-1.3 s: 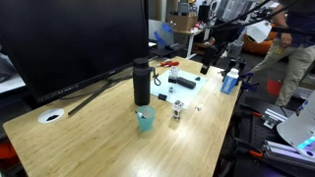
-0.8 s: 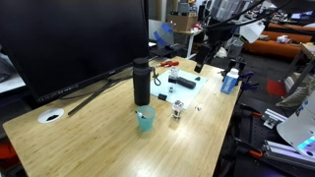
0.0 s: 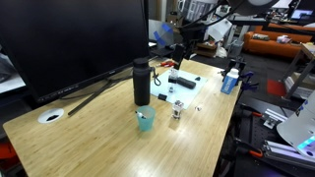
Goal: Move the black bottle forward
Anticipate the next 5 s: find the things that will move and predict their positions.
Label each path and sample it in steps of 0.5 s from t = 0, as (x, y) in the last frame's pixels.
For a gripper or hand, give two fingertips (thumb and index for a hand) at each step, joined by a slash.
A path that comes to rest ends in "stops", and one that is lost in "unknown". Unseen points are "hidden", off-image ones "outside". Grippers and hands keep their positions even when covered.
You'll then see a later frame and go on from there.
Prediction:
gripper: (185, 59)/(177, 68) (183, 57)/(173, 65) (168, 61)/(159, 69) (160, 65)/(152, 74) (158, 67)/(151, 76) (155, 70)/(151, 77) (155, 70)/(151, 77) (153, 71)/(151, 75) (152, 71)/(150, 75) (148, 71)/(146, 74) (152, 56)/(150, 59)

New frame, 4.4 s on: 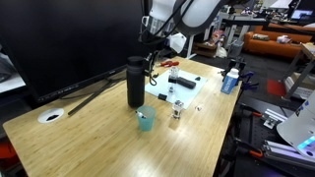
black water bottle: (136, 82) (146, 81) (156, 79) (168, 83) (187, 108) (191, 118) (193, 122) (196, 123) stops
human hand: outside outside outside outside outside outside (275, 41)/(273, 45) outside (180, 2)/(177, 4) outside outside
gripper: (148, 72)/(146, 75) (150, 60)/(148, 63) (167, 50)/(166, 54) (184, 68)/(186, 73) (200, 89)/(205, 95) (201, 100)/(206, 105) (198, 97)/(207, 105) (198, 91)/(214, 104) (199, 91)/(215, 104) (200, 87)/(219, 100) (206, 74)/(227, 87)

